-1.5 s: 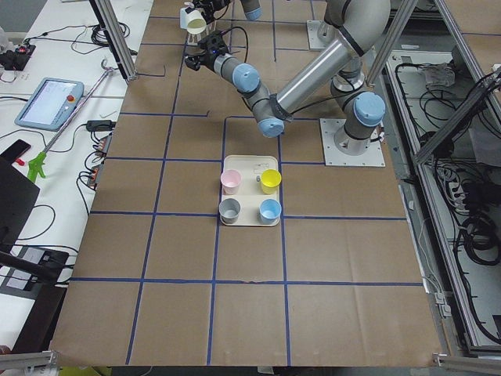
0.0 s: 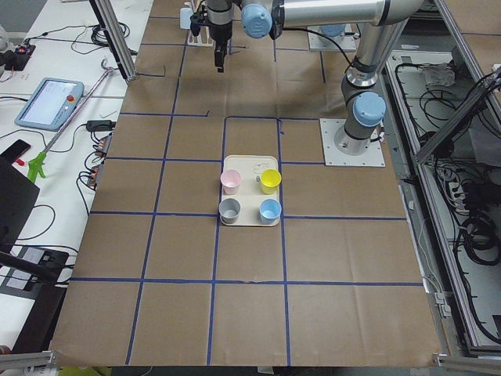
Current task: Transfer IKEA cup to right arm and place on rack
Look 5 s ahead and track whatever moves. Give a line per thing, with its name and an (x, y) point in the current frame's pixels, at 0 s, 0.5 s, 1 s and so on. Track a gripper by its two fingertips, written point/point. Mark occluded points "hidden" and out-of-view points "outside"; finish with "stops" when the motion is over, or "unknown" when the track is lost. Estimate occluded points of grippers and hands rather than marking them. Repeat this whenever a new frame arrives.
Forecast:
robot's left gripper: (220, 74)/(223, 58) (229, 67)/(232, 51) (228, 67)/(231, 51) (223, 68)/(225, 52) stops

